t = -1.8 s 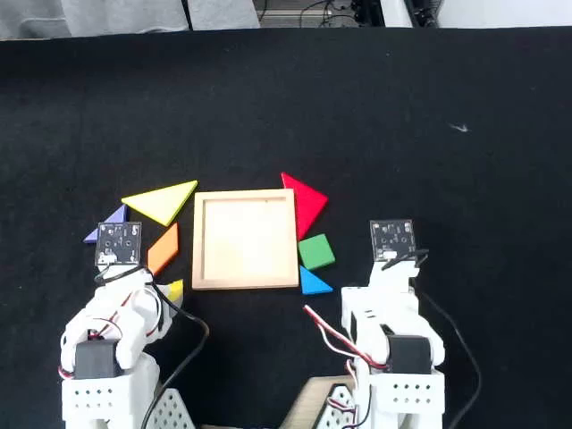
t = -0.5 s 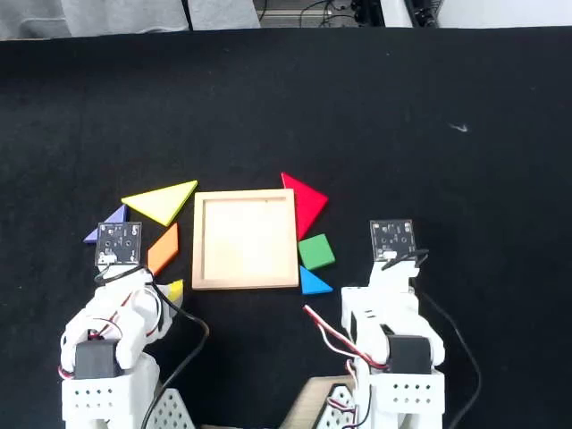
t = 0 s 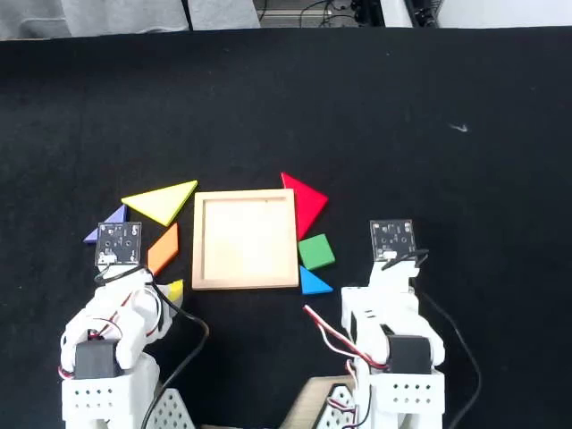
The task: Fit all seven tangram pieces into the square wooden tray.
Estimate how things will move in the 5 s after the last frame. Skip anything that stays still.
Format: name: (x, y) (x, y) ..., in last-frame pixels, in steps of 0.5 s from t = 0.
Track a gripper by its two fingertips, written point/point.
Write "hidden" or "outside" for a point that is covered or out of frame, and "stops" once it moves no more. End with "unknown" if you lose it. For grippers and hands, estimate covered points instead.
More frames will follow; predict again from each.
left gripper: (181, 281)/(174, 279) (181, 281)/(174, 279) (181, 281)/(174, 279) (181, 281)/(174, 279) (177, 250)/(170, 250) (175, 232)/(168, 232) (179, 249)/(172, 246) (171, 244)/(165, 241) (155, 220)/(148, 220) (148, 221)/(141, 221) (150, 225)/(143, 225)
right gripper: (354, 277)/(361, 277) (354, 277)/(361, 277) (354, 277)/(361, 277) (354, 277)/(361, 277) (354, 273)/(361, 273) (358, 242)/(365, 242) (366, 201)/(373, 201) (367, 193)/(374, 193) (365, 202)/(372, 202) (364, 205)/(371, 205) (337, 233)/(344, 231)

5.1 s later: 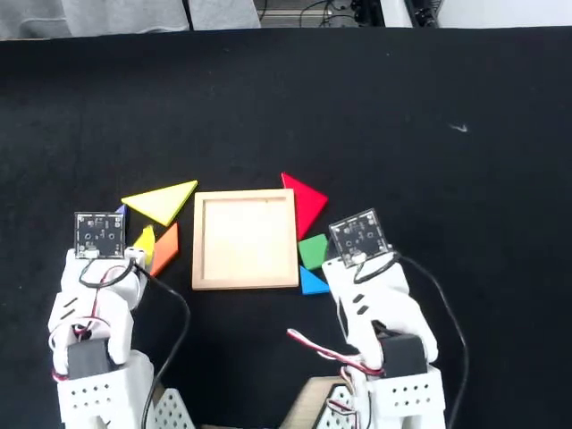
square wooden tray: (245, 240) (245, 240) (245, 240) (245, 240) (245, 240) (245, 240) (245, 240) (245, 240) (245, 243) (245, 249) (246, 251)
large red triangle: (304, 203) (304, 203) (304, 203) (304, 203) (304, 203) (304, 203) (304, 203) (304, 203) (302, 212) (301, 222) (302, 225)
left gripper: (151, 226)/(144, 226) (169, 211)/(161, 211) (182, 213)/(163, 214) (195, 215)/(166, 217) (205, 217)/(168, 220) (202, 214)/(165, 219) (200, 214)/(164, 220) (201, 214)/(164, 220) (201, 214)/(164, 220) (201, 214)/(164, 220) (191, 212)/(156, 219)
right gripper: (330, 240)/(337, 237) (330, 243)/(337, 240) (333, 234)/(340, 231) (336, 225)/(343, 222) (335, 214)/(344, 211) (321, 196)/(340, 191) (307, 182)/(335, 176) (296, 184)/(326, 181) (283, 191)/(314, 190) (289, 193)/(319, 192) (298, 198)/(327, 195)

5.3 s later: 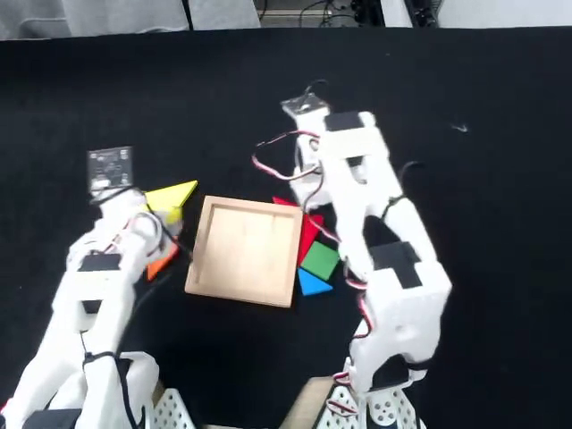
square wooden tray: (246, 251) (232, 252) stops
large red triangle: (302, 225) (298, 228) (299, 230) (306, 229) (317, 223) (322, 221) stops
green square: (320, 260) (320, 262) (320, 263) (324, 264) (331, 265) stops
right gripper: (299, 205)/(329, 200) (279, 217)/(309, 208) (279, 227)/(309, 215) (289, 231)/(319, 220) (305, 210)/(337, 201) (311, 212)/(344, 205) (310, 219)/(344, 212) stops

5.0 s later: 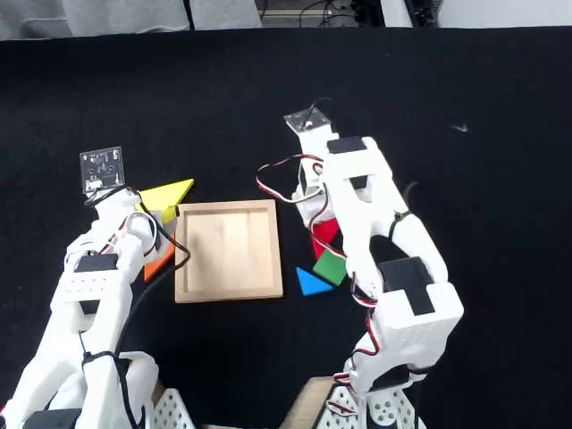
large red triangle: (322, 221) (323, 221) (324, 221) (327, 216) (328, 215) (328, 214) (329, 214) (332, 216) (333, 215) (334, 214) (337, 213)
right gripper: (307, 223)/(340, 213) (307, 225)/(339, 213) (307, 227)/(338, 214) (314, 217)/(345, 207) (333, 214)/(364, 207) (324, 218)/(356, 208) (318, 217)/(349, 206) (317, 221)/(346, 208) (317, 217)/(346, 204) (320, 214)/(348, 202) (324, 213)/(352, 201)

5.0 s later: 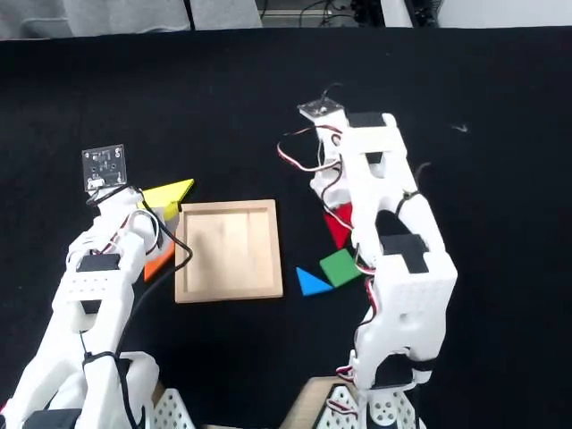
large red triangle: (337, 213) (337, 213) (335, 211) (335, 211) (335, 213) (334, 215) (334, 214) (334, 212) (325, 205) (298, 215) (268, 228)
left gripper: (181, 206)/(147, 214) (181, 206)/(147, 214) (181, 206)/(147, 214) (181, 206)/(147, 214) (181, 206)/(147, 214) (181, 206)/(147, 214) (181, 206)/(147, 214) (181, 206)/(147, 214) (177, 205)/(144, 214) (151, 223)/(121, 234) (134, 229)/(113, 238)
right gripper: (324, 213)/(352, 201) (324, 213)/(351, 201) (322, 210)/(349, 198) (321, 210)/(348, 198) (319, 215)/(344, 200) (318, 217)/(343, 202) (319, 216)/(342, 200) (319, 214)/(342, 199) (312, 211)/(334, 191) (289, 227)/(305, 201) (264, 242)/(273, 213)

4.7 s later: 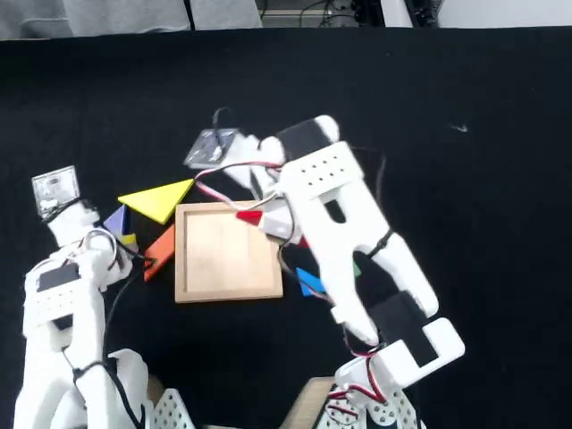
large red triangle: (283, 219) (258, 234) (243, 243) (233, 242) (232, 247) (232, 254) (232, 262) (231, 263) (232, 263) (232, 270) (232, 276)
left gripper: (136, 236)/(107, 248) (133, 225)/(116, 232) (134, 224)/(122, 229) (146, 229)/(135, 231) (151, 233)/(140, 234) stops
right gripper: (277, 232)/(290, 205) (255, 248)/(262, 219) (242, 257)/(245, 228) (233, 256)/(234, 227) (232, 262)/(233, 232) (232, 270)/(233, 239) (231, 278)/(233, 245) (229, 278)/(232, 233) (230, 253)/(233, 213) (232, 247)/(235, 208) (234, 240)/(237, 202)

